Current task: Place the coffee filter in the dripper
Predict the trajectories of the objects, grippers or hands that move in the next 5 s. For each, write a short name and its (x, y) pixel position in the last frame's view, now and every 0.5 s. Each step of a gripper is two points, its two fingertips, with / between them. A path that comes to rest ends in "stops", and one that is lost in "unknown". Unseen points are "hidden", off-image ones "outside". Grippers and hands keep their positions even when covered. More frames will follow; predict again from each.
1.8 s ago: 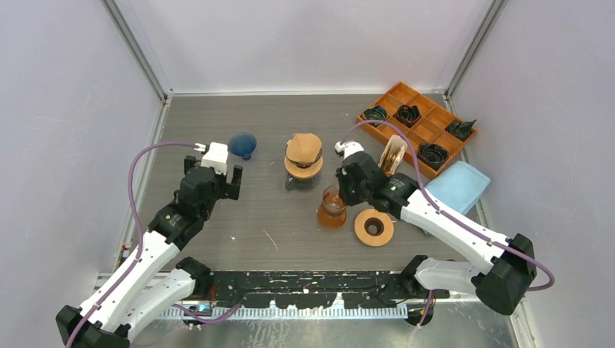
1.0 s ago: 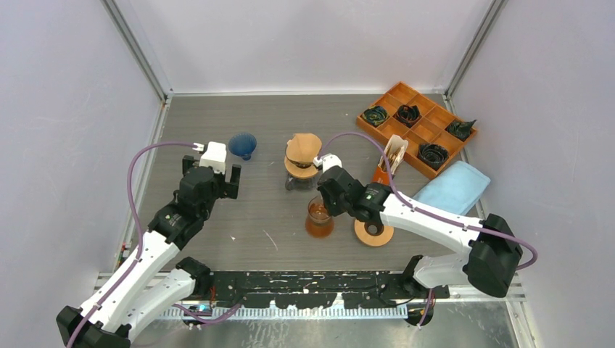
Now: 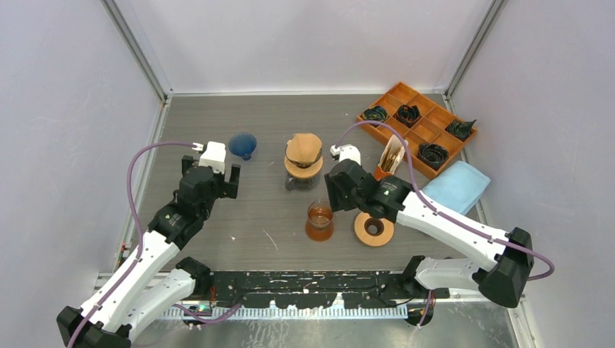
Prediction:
wooden ring holder: (374, 227) (374, 227) (374, 227) (374, 227) (372, 228) (368, 213) (360, 194) (330, 199) (323, 206) stops
robot's right gripper: (333, 199)/(350, 195) (364, 202)/(384, 205) (376, 222)/(399, 228) (378, 228)/(397, 236) (377, 231)/(391, 237) (376, 223)/(389, 229) (370, 198)/(383, 202) (340, 199)/(355, 199) (330, 205)/(345, 205) stops

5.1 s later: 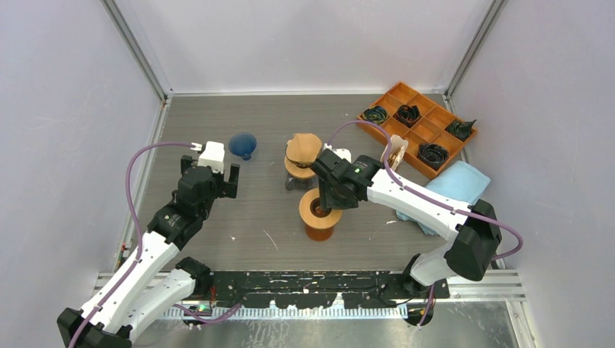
blue ribbed cone dripper: (242, 146) (242, 146) (242, 146) (242, 146) (242, 146) (242, 146) (242, 142) (238, 143) (262, 161) (282, 181) (302, 189)
robot's left gripper: (200, 170)/(232, 175) (200, 171)/(232, 176) (207, 168)/(238, 170) (207, 155)/(235, 147) (215, 156)/(229, 145) (230, 148)/(233, 145) (232, 148)/(232, 147) (227, 147)/(228, 147) (249, 164)/(249, 163) (267, 180)/(268, 180) (293, 186)/(293, 186)
robot's right gripper: (326, 208)/(342, 207) (323, 210)/(342, 208) (324, 205)/(347, 203) (335, 189)/(362, 186) (337, 182)/(365, 180) (333, 183)/(361, 181) (328, 175)/(357, 173) (331, 167)/(359, 167) (331, 169)/(358, 168) (328, 170)/(353, 168) (330, 173)/(353, 171)

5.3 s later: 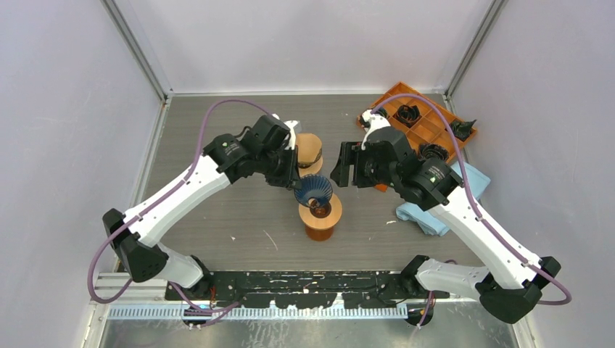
blue ribbed cone dripper: (313, 191) (318, 193) (320, 197) (320, 201) stops
robot's left gripper: (300, 187)/(301, 187) (307, 187)/(308, 187) (309, 194)/(310, 194) (309, 197)/(309, 197) (310, 196)/(311, 196) (309, 198)/(310, 198) (309, 200)/(310, 200) (308, 199)/(310, 199) (301, 198)/(311, 201) (288, 190)/(310, 195) (251, 174)/(278, 176)
robot's right gripper: (332, 175)/(355, 173) (332, 183)/(352, 181) (330, 194)/(347, 192) (330, 200)/(340, 199) (332, 199)/(336, 198) (332, 200)/(334, 199) (330, 202)/(333, 201) (330, 201)/(335, 200) (329, 202)/(338, 200) (326, 186)/(342, 182) (361, 156)/(379, 157)

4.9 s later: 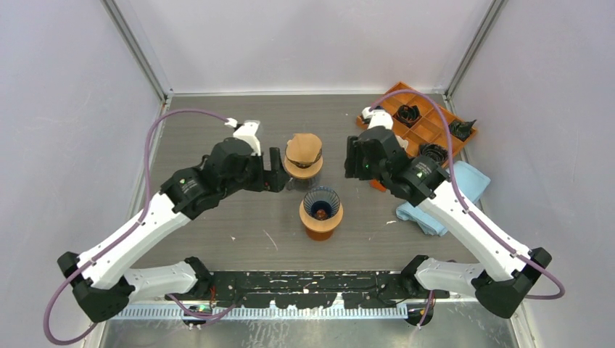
brown paper coffee filter: hidden (390, 158) (390, 158) (390, 158) (390, 158) (390, 158) (390, 158) (390, 155) (390, 152) (381, 151) (356, 156)
robot's left gripper: (262, 173)/(288, 176) (228, 181)/(258, 182) (214, 183)/(246, 187) (212, 181)/(243, 185) (211, 180)/(243, 184) (211, 180)/(243, 184) (212, 180)/(243, 184) (214, 181)/(245, 185) (222, 174)/(253, 180) (236, 171)/(264, 177) (260, 176)/(286, 180)
robot's right gripper: (347, 164)/(365, 163) (379, 144)/(397, 146) (395, 143)/(405, 144) (393, 145)/(398, 146) (391, 148)/(396, 149) (390, 150)/(394, 151) (390, 151)/(393, 151) (392, 148)/(392, 148) (399, 134)/(399, 134) (389, 132)/(390, 132) (356, 140)/(356, 140)

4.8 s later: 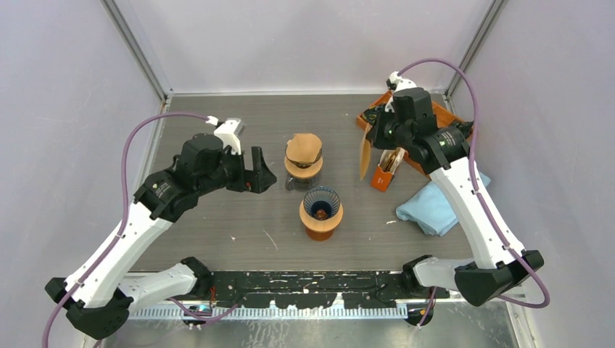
brown paper coffee filter: (365, 152) (337, 165) (325, 180) (322, 187) (316, 184) (312, 181) (312, 181) (314, 181) (316, 181) (318, 181) (315, 188)
robot's left gripper: (250, 174)/(276, 178) (276, 174)/(303, 179) (295, 171)/(322, 177) (297, 172)/(323, 179) (293, 174)/(312, 179) (295, 178)/(303, 180) (303, 179)/(304, 179) (305, 184)/(306, 184) (308, 182)/(309, 181) (307, 182)/(307, 182) (296, 194)/(297, 194)
robot's right gripper: (368, 136)/(369, 136) (339, 147)/(339, 147) (323, 161)/(323, 161) (320, 163)/(320, 163) (319, 162)/(319, 162) (324, 165)/(324, 165) (324, 171)/(326, 171) (325, 173)/(332, 172) (322, 179)/(330, 177) (335, 181)/(335, 181) (334, 189)/(334, 189)

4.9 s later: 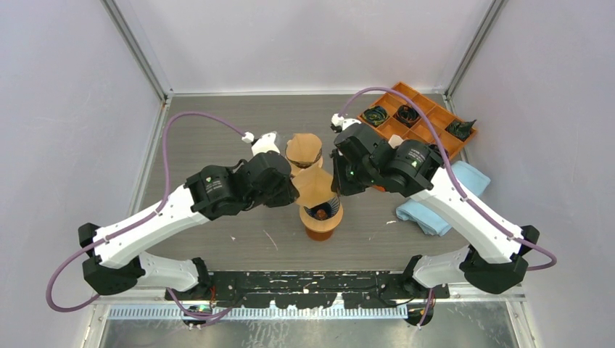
brown paper coffee filter: (314, 186) (317, 195) (319, 198) stops
robot's left gripper: (297, 193)/(298, 193) (301, 203)/(302, 203) (305, 203)/(307, 203) (306, 201)/(312, 201) (294, 195)/(313, 195) (292, 194)/(313, 195) (287, 199)/(309, 201) (288, 201)/(310, 203) stops
robot's right gripper: (334, 188)/(334, 188) (336, 194)/(336, 194) (339, 201)/(339, 201) (338, 201)/(338, 201) (334, 201)/(338, 200) (333, 201)/(340, 198) (333, 205)/(343, 201) (331, 204)/(343, 199) (329, 203)/(344, 197) stops

